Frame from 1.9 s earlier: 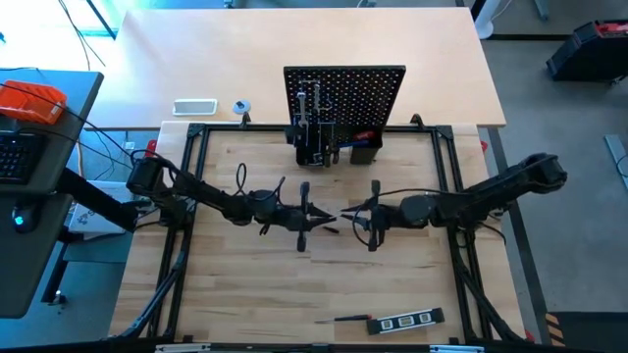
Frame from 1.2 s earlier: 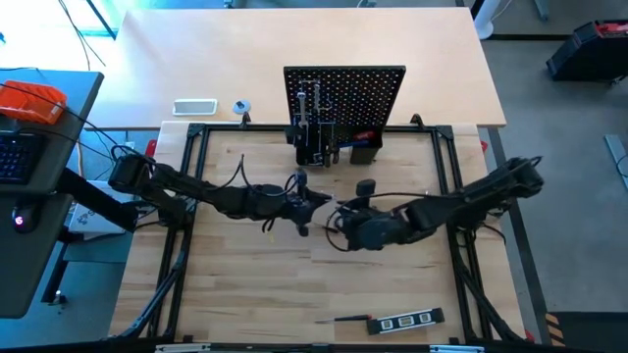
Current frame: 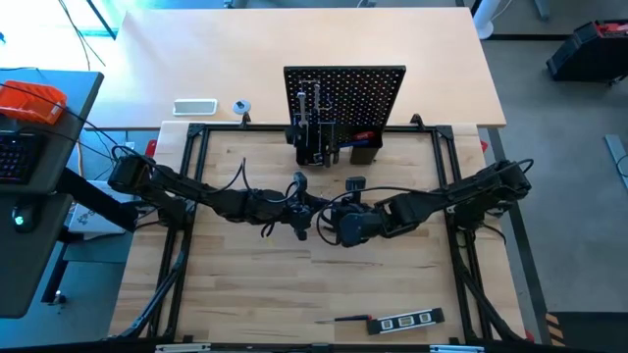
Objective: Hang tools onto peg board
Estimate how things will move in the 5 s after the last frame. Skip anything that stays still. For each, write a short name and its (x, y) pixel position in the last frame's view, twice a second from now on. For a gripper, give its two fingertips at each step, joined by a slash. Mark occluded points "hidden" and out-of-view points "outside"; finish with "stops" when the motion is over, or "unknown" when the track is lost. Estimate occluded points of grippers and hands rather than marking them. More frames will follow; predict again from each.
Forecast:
robot's left gripper: (330, 201)/(330, 201) (330, 200)/(330, 203) (318, 186)/(319, 200) (315, 209)/(314, 223) stops
robot's right gripper: (332, 205)/(332, 204) (337, 201)/(337, 201) (357, 162)/(357, 162) (375, 111)/(375, 111) (371, 118)/(371, 118) (370, 112)/(370, 112) (373, 107)/(373, 107) (373, 102)/(373, 102) (376, 101)/(376, 101) stops

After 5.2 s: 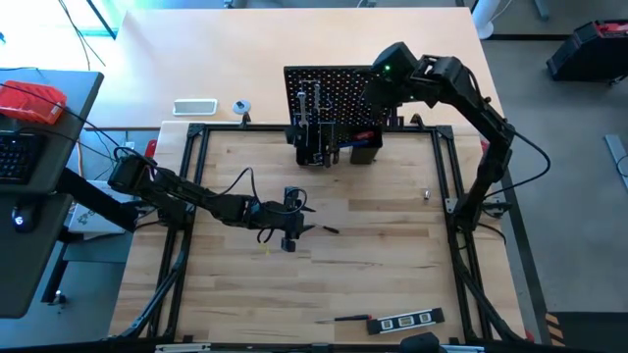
robot's right gripper: (377, 96)/(377, 96) (376, 92)/(376, 92) (376, 91)/(376, 91) (373, 96)/(373, 96) (370, 95)/(370, 95) (369, 100)/(369, 100) (369, 100)/(369, 99) (369, 102)/(369, 102) (368, 106)/(368, 103) (369, 110)/(370, 106) (379, 117)/(380, 114)

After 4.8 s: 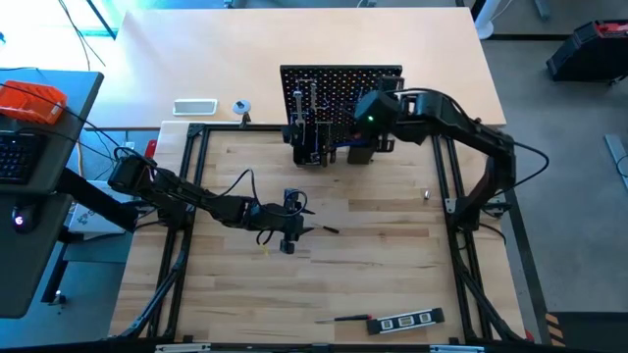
robot's left gripper: (315, 214)/(314, 227) (314, 217)/(312, 230) (314, 222)/(311, 235) (316, 226)/(313, 240) (322, 230)/(319, 242) (323, 224)/(320, 237) (322, 218)/(319, 230) (322, 211)/(319, 224) (322, 209)/(319, 221) stops
robot's right gripper: (375, 112)/(375, 108) (381, 146)/(382, 142) (382, 210)/(382, 206) (382, 262)/(382, 258) (367, 244)/(368, 241) (366, 188)/(367, 185) (363, 154)/(366, 145) (354, 151)/(356, 141) (353, 151)/(354, 141) (357, 139)/(358, 129) (353, 143)/(353, 135)

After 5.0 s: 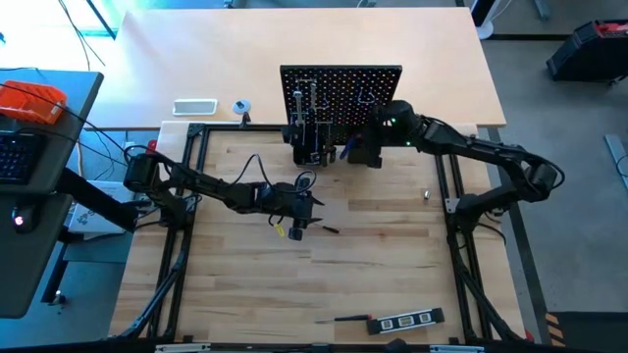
blue-handled tool: (349, 146) (349, 145) (349, 146) (349, 146) (349, 145) (350, 143) (350, 142) (351, 141) (353, 137) (359, 129) (373, 112)
robot's right gripper: (353, 143)/(353, 135) (359, 153)/(359, 146) (354, 146)/(354, 138) (354, 141)/(355, 133) (357, 149)/(358, 141) (354, 150)/(355, 143) (353, 150)/(353, 147) (352, 147)/(353, 146) (360, 136)/(360, 135) (362, 132)/(362, 131) (377, 114)/(377, 114)

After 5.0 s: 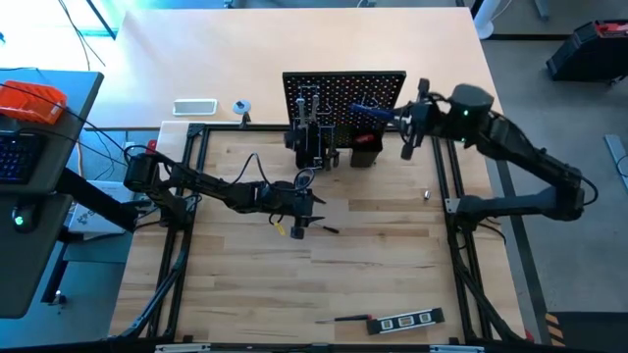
blue-handled tool: (373, 112) (375, 90) (374, 87) (374, 91) (375, 98) (372, 102) stops
robot's left gripper: (326, 204)/(324, 217) (327, 203)/(325, 216) (326, 203)/(325, 216) (326, 204)/(325, 217) (326, 203)/(325, 217) (327, 203)/(326, 216) (325, 207)/(323, 220) (318, 220)/(314, 233) (318, 220)/(315, 231) (321, 227)/(320, 230) (319, 233)/(319, 233)
robot's right gripper: (377, 114)/(377, 114) (381, 92)/(382, 91) (382, 86)/(382, 85) (376, 96)/(376, 95) (380, 101)/(380, 99) (375, 108)/(375, 105) (373, 110)/(375, 102) (390, 107)/(395, 92) (397, 155)/(397, 140) (394, 184)/(391, 170) (394, 192)/(392, 177)

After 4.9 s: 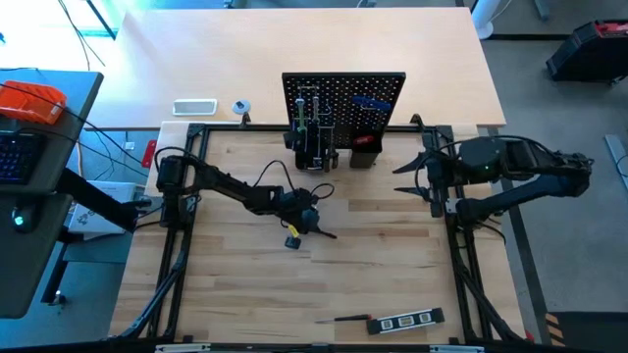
small black screwdriver: (326, 233) (332, 226) (341, 214) (342, 208) (342, 208) (341, 209) (341, 210) (341, 210) (341, 210) (341, 209) (334, 182)
robot's left gripper: (319, 233)/(319, 233) (324, 225)/(324, 225) (333, 212)/(333, 212) (337, 207)/(337, 207) (336, 208)/(336, 208) (336, 208)/(336, 208) (336, 208)/(336, 208) (336, 208)/(336, 208) (336, 207)/(336, 207) (337, 203)/(336, 207) (312, 183)/(312, 195)
robot's right gripper: (394, 190)/(392, 175) (400, 198)/(399, 184) (374, 222)/(373, 209) (359, 225)/(358, 211) (347, 218)/(348, 204) (347, 216)/(347, 209) (347, 215)/(347, 211) (343, 216)/(343, 212) (342, 213)/(342, 212) stops

